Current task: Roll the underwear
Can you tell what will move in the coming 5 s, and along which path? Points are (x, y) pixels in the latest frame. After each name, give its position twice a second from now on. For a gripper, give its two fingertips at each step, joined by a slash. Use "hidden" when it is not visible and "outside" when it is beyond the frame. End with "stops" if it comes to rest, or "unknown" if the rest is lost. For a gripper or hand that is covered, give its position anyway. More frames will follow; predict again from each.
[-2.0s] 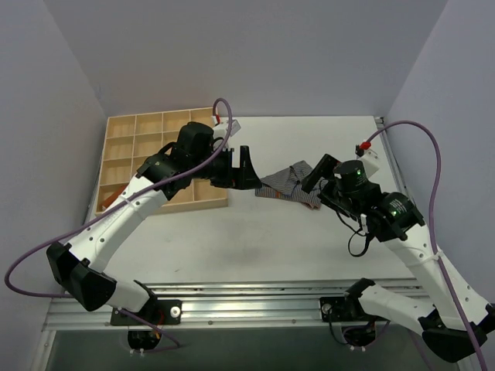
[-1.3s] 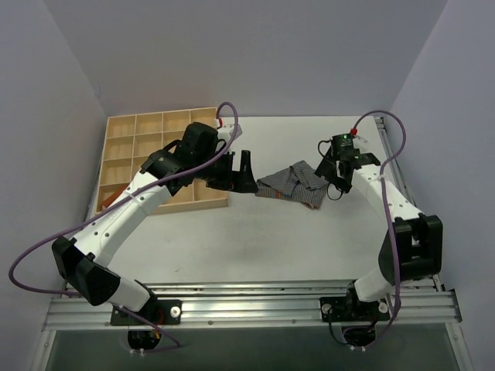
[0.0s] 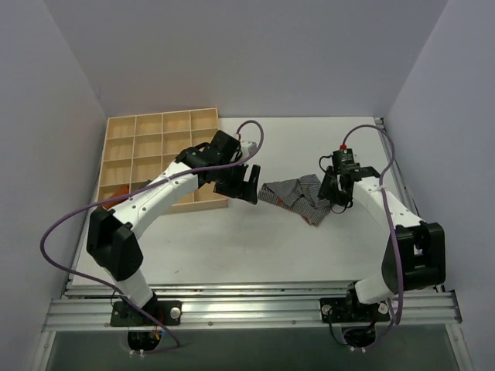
grey striped underwear: (299, 196) (299, 196) (299, 197) (299, 197) (296, 192) (293, 170) (285, 180) (278, 187) (278, 186) (278, 185) (280, 179)
left gripper: (255, 204)/(235, 197) (264, 197)/(247, 193) (265, 195)/(254, 193) (267, 198)/(264, 197) (265, 201)/(263, 200) (266, 171)/(263, 170) (254, 177)/(251, 177) (245, 181)/(242, 181) (245, 179)/(242, 179) (246, 177)/(242, 177) (249, 164)/(246, 165)
right gripper: (319, 196)/(334, 204) (321, 205)/(335, 213) (318, 217)/(331, 226) (313, 224)/(324, 235) (315, 216)/(320, 221) (321, 178)/(325, 181) (307, 180)/(316, 183) (294, 189)/(307, 191) (291, 193)/(300, 195) (296, 192)/(301, 193) (312, 183)/(315, 184)

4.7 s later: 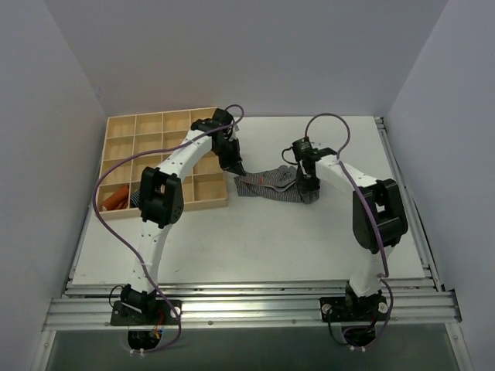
grey striped underwear: (278, 185) (282, 173) (288, 160) (292, 158) (286, 198) (290, 205) stops
left gripper: (246, 175)/(243, 175) (251, 154)/(249, 155) (258, 141)/(256, 143) (261, 148)/(259, 150) (248, 210)/(245, 211) (249, 202)/(241, 204) (282, 219)/(273, 218) (317, 246)/(311, 244) (323, 252)/(319, 252) (327, 251)/(324, 251) (327, 253)/(324, 253)
right gripper: (300, 191)/(304, 192) (323, 175)/(326, 177) (335, 160)/(338, 162) (336, 161)/(339, 163) (315, 225)/(321, 228) (301, 218)/(314, 226) (342, 194)/(353, 205) (344, 193)/(353, 203) (345, 196)/(352, 203) (346, 198)/(351, 203) (348, 207)/(353, 212)

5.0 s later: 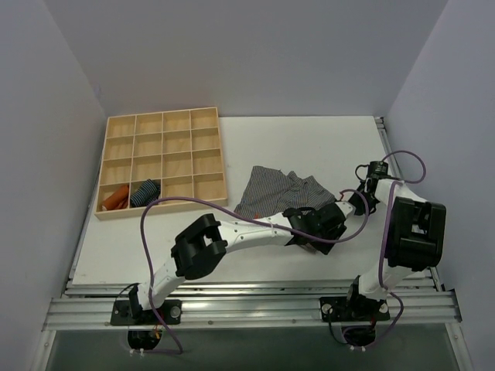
grey striped underwear: (289, 208) (289, 208) (290, 209) (302, 211) (310, 214) (310, 217) (309, 220) (304, 220) (298, 219) (292, 216) (290, 213)
left gripper: (327, 254)/(324, 254) (321, 256)/(318, 256) (319, 256)/(317, 256) (322, 257)/(320, 257) (316, 253)/(313, 253) (301, 247)/(298, 246) (287, 241)/(283, 240) (275, 237)/(272, 237) (265, 232)/(262, 232) (259, 224)/(251, 223) (260, 221)/(246, 217)
right gripper: (348, 208)/(353, 213) (347, 209)/(351, 213) (347, 210)/(351, 214) (362, 205)/(365, 208) (359, 198)/(362, 199) (339, 189)/(342, 191) (320, 181)/(323, 183) (306, 180)/(309, 181) (297, 180)/(300, 181) (289, 178)/(292, 179) (285, 177)/(288, 178)

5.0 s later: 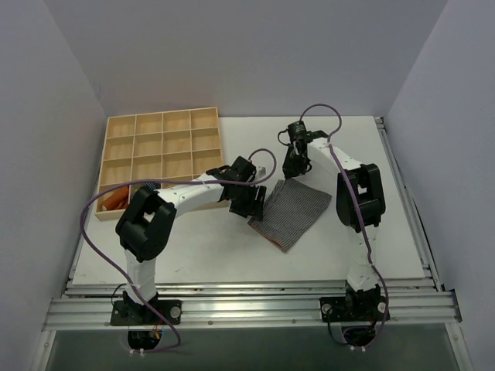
left gripper: (261, 221)/(246, 217) (257, 229)/(254, 228) (259, 229)/(257, 229) (261, 230)/(258, 229) (261, 230)/(259, 229) (262, 230)/(260, 230) (263, 231)/(261, 230) (264, 231)/(262, 231) stops
right gripper: (285, 177)/(288, 178) (282, 171)/(285, 172) (274, 172)/(282, 175) (272, 174)/(281, 178) (273, 177)/(281, 180) (273, 179)/(281, 182) (272, 180)/(280, 182) (269, 183)/(276, 184) (268, 184)/(274, 185) (269, 181)/(275, 183) (277, 175)/(285, 177)

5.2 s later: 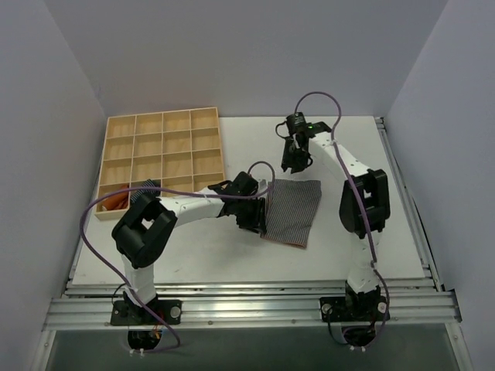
left gripper: (265, 233)/(258, 233) (275, 227)/(266, 226) (277, 230)/(271, 230) (276, 231)/(271, 230) (277, 228)/(270, 227) (279, 225)/(269, 225) (278, 223)/(268, 223) (276, 222)/(265, 222) (273, 223)/(263, 223) (272, 231)/(263, 230) (274, 240)/(267, 239)
right gripper: (283, 171)/(292, 173) (306, 181)/(312, 184) (310, 190)/(315, 193) (307, 199)/(313, 202) (301, 212)/(307, 215) (295, 225)/(301, 228) (293, 232)/(299, 235) (294, 233)/(300, 236) (296, 233)/(303, 236) (302, 229)/(309, 233) (305, 220)/(313, 225)

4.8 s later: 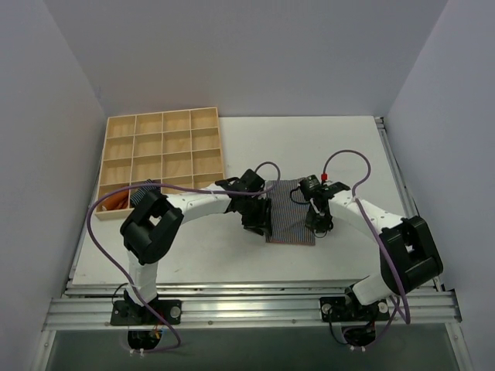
grey striped underwear: (291, 212) (292, 212) (292, 212) (291, 212) (290, 215) (287, 222) (285, 227) (284, 228) (282, 229) (281, 231) (269, 236)
left gripper: (271, 236)/(263, 235) (276, 243)/(268, 242) (249, 225)/(237, 227) (227, 216)/(215, 219) (218, 207)/(206, 212) (234, 202)/(222, 208) (252, 205)/(239, 213) (256, 211)/(245, 217) (256, 211)/(249, 216) (255, 212)/(252, 214) (245, 216)/(242, 218)
right gripper: (306, 227)/(313, 232) (299, 212)/(308, 216) (270, 225)/(279, 226) (262, 235)/(271, 237) (260, 247)/(268, 249) (261, 258)/(270, 261) (261, 262)/(269, 264) (261, 264)/(268, 266) (260, 267)/(267, 268) (260, 269)/(266, 270) (251, 276)/(258, 278)

